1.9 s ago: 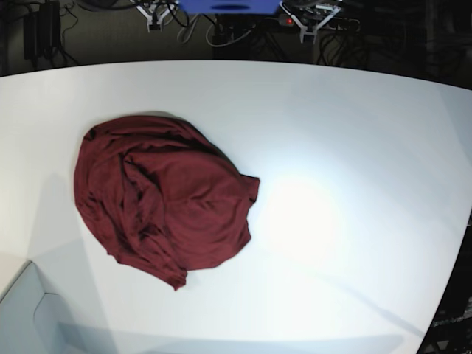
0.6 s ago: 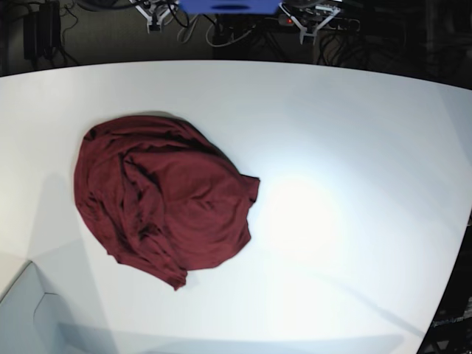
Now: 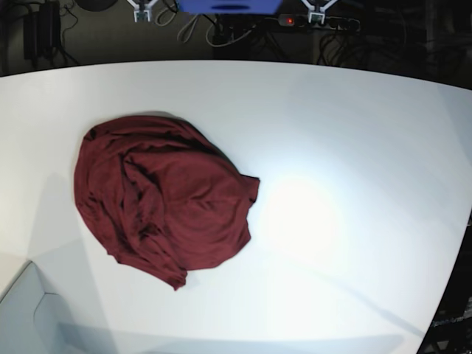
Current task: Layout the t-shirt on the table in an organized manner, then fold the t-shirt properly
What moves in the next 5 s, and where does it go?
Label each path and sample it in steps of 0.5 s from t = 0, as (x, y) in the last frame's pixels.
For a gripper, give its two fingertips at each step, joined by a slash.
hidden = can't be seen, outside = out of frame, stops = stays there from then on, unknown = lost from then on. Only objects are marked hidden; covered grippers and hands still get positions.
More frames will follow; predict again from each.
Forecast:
dark red long-sleeved shirt: (163, 195) (163, 195) (163, 195) (163, 195) (164, 194) (166, 194) (168, 193) (186, 194) (227, 192) (236, 187) (238, 185)
robot's left gripper: outside (309, 28)/(309, 28) (315, 101)/(314, 101) (306, 186)/(284, 186) (280, 188)/(252, 188) (268, 190)/(243, 188) (265, 178)/(264, 178) (369, 199)/(368, 199) (459, 169)/(458, 169) outside outside
robot's right gripper: outside (132, 21)/(131, 21) (125, 83)/(124, 84) (123, 92)/(122, 92) (112, 94)/(111, 94) (109, 94)/(108, 94) (109, 92)/(109, 92) (112, 92)/(110, 92) (111, 93)/(110, 93) (112, 93)/(111, 93) (121, 102)/(105, 103)

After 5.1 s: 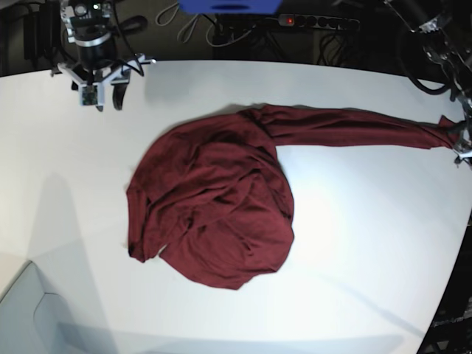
dark red long-sleeved shirt: (238, 185) (238, 185) (238, 185) (238, 185) (238, 185) (236, 184) (233, 182) (230, 181) (236, 184) (206, 191) (200, 190)
robot's left gripper: outside outside/(462, 171) outside/(465, 159) outside/(465, 166) outside/(465, 170) outside/(462, 176) (466, 169)/(453, 186) (459, 175)/(445, 191) (424, 166)/(406, 178) (397, 185)/(377, 195) (307, 237)/(286, 244)
robot's right gripper: (121, 111)/(105, 112) (149, 192)/(133, 193) (178, 201)/(145, 211) (160, 197)/(131, 202) (146, 196)/(145, 196) (116, 210)/(115, 210) (131, 152)/(130, 152) (130, 156)/(128, 156) (111, 204)/(110, 204) (51, 221)/(49, 220) (67, 202)/(65, 201)

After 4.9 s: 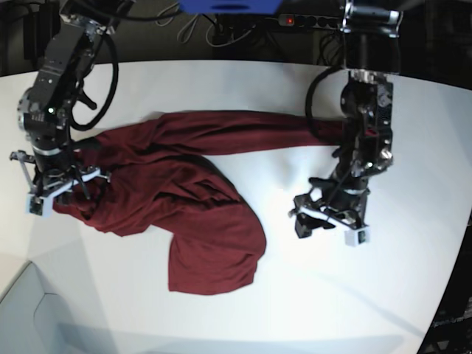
dark red long-sleeved shirt: (200, 190) (200, 190) (200, 190) (207, 186) (224, 180) (240, 175) (254, 170) (254, 170) (254, 170) (254, 170) (250, 177)
robot's left gripper: (319, 231)/(298, 237) (278, 237)/(256, 240) (260, 234)/(257, 235) (314, 247)/(313, 247) (419, 250)/(418, 250) (422, 250)/(419, 255) (413, 254)/(392, 271) (258, 200)/(229, 202) (261, 188)/(230, 185) (238, 170)/(235, 170) (262, 236)/(261, 236)
robot's right gripper: (67, 203)/(65, 203) (68, 193)/(66, 193) (68, 193)/(66, 193) (63, 197)/(61, 196) (62, 198)/(61, 198) (61, 198)/(60, 197) (64, 194)/(62, 194) (72, 192)/(71, 192) stops

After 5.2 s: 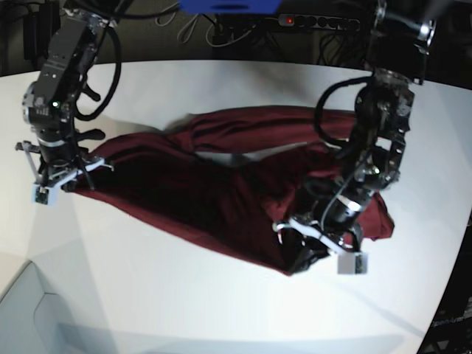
robot's left gripper: (287, 269)/(286, 269) (298, 317)/(297, 317) (285, 314)/(281, 315) (326, 276)/(304, 282) (347, 228)/(325, 233) (357, 203)/(337, 210) (366, 214)/(359, 216) (395, 224)/(389, 226) (378, 215)/(372, 217) (377, 215)/(371, 217) (364, 197)/(335, 206)
robot's right gripper: (72, 191)/(70, 191) (75, 187)/(74, 187) (89, 175)/(88, 175) (103, 162)/(101, 162) (107, 162)/(105, 162) (107, 162)/(106, 161) (143, 143)/(142, 143) (165, 132)/(159, 133) (101, 146)/(95, 144) (77, 162)/(76, 162) (82, 154)/(81, 154)

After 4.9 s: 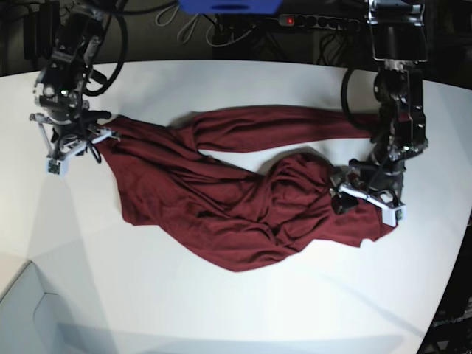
robot's left gripper: (363, 206)/(337, 214) (352, 192)/(328, 199) (334, 201)/(332, 201) (353, 244)/(351, 244) (364, 269)/(362, 269) (360, 204)/(353, 206) (364, 184)/(344, 187) (361, 178)/(346, 181) (354, 187)/(354, 187) (365, 252)/(365, 252) (399, 332)/(398, 332)
robot's right gripper: (82, 154)/(81, 154) (82, 153)/(81, 153) (83, 149)/(82, 149) (83, 150)/(82, 150) (84, 151)/(82, 150) (84, 151)/(83, 151) (93, 147)/(92, 147) stops

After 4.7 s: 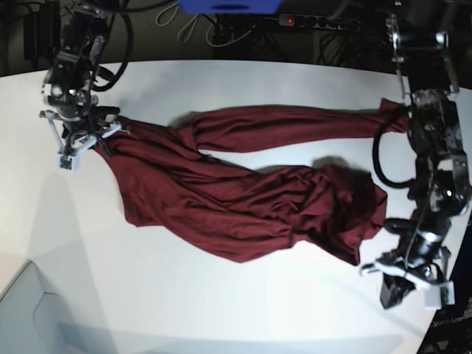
robot's left gripper: (383, 302)/(383, 302) (395, 317)/(395, 317) (391, 216)/(364, 225) (377, 216)/(355, 223) (361, 225)/(360, 225) (380, 269)/(380, 269) (390, 336)/(389, 336) (390, 296)/(361, 304) (403, 188)/(385, 194) (373, 178)/(355, 182) (374, 178)/(356, 182)
robot's right gripper: (93, 146)/(92, 146) (93, 145)/(92, 145) (94, 146)/(93, 146) (96, 143)/(95, 143) (95, 142)/(94, 142) (95, 142)/(95, 142) (96, 141)/(95, 141) stops

